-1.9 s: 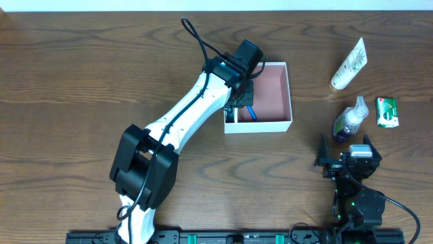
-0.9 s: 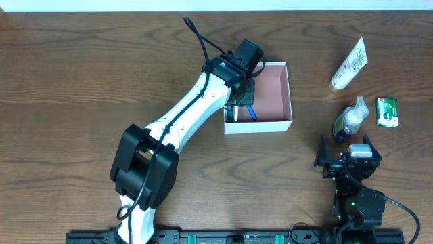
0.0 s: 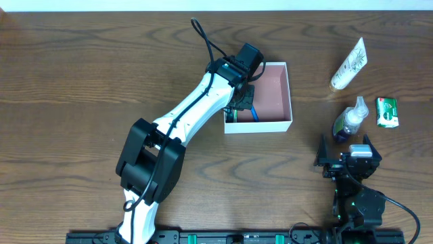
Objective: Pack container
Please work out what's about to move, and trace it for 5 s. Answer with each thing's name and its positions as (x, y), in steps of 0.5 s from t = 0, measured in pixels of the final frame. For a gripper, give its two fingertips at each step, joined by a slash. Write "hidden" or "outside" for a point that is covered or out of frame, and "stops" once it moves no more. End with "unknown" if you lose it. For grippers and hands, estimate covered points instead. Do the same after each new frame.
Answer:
robot's left gripper: (239, 100)/(243, 101) (218, 81)/(247, 83) (193, 73)/(227, 74) (207, 96)/(236, 98) (217, 102)/(227, 103) (222, 104)/(223, 104) (222, 104)/(223, 104) (222, 103)/(223, 103) (222, 103)/(223, 103) (220, 104)/(226, 103) (207, 88)/(225, 87)

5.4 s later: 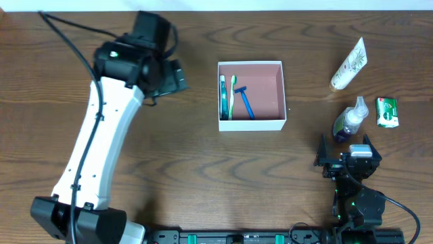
robot's left gripper: (140, 88)/(177, 79) (112, 120)/(146, 108) (90, 128)/(124, 113) (63, 140)/(95, 119) stops
robot's right gripper: (324, 135)/(363, 135) (324, 135)/(363, 135) (324, 135)/(363, 135) (324, 135)/(363, 135) (324, 135)/(363, 135) (324, 135)/(363, 135) (324, 135)/(363, 135) (324, 135)/(363, 135) (324, 131)/(365, 129) (355, 132)/(414, 135) (405, 111)/outside

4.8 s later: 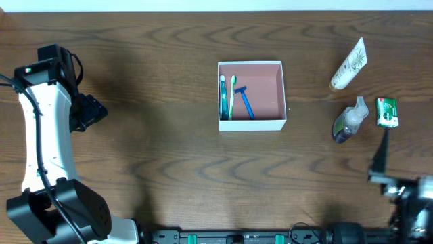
robot's right gripper: (387, 125)/outside (413, 109)/outside (422, 66)/outside outside outside (414, 107)/outside (387, 92)/(420, 90) (378, 103)/(410, 105) (378, 106)/(411, 108) (367, 117)/(397, 119) (372, 114)/(400, 116)

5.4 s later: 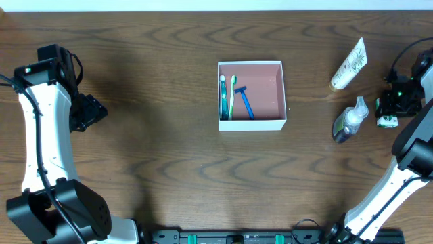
green and white soap pack: (387, 113) (400, 102) (428, 39) (309, 22) (260, 52) (259, 71) (258, 79) (257, 85) (256, 89) (253, 93) (254, 94)
robot's right gripper: (380, 115)/(392, 116) (387, 113)/(400, 114) (425, 36)/outside (304, 16)/(321, 13) (255, 50)/(271, 51) (255, 74)/(269, 75) (253, 82)/(266, 81) (253, 85)/(265, 85) (251, 97)/(262, 96) (247, 95)/(259, 95) (245, 96)/(262, 96)

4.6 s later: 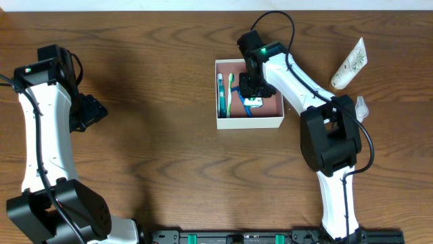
robot's right gripper: (247, 95)/(259, 95) (245, 96)/(262, 96) (252, 80)/(270, 80) (318, 16)/(343, 20) (355, 63)/(384, 68) (355, 78)/(385, 81) (347, 113)/(378, 114) (345, 112)/(373, 113) (353, 107)/(371, 108) (351, 106)/(368, 107) (348, 111)/(364, 112)

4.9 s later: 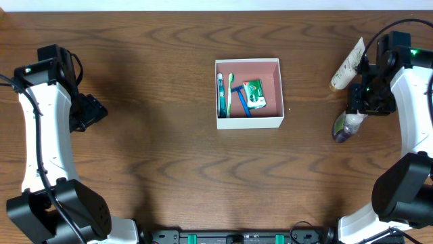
clear pump bottle with purple liquid: (350, 121) (348, 121) (345, 115) (334, 56) (292, 46) (279, 62) (278, 64) (276, 65) (274, 68) (273, 76) (272, 79)
robot's right gripper: (348, 111)/(365, 112) (351, 111)/(362, 112) (350, 104)/(359, 105) (343, 49)/(353, 49) (298, 33)/(308, 32) (278, 44)/(287, 43) (274, 48)/(282, 46) (271, 46)/(278, 45) (270, 49)/(278, 48) (268, 55)/(276, 54) (267, 61)/(274, 60)

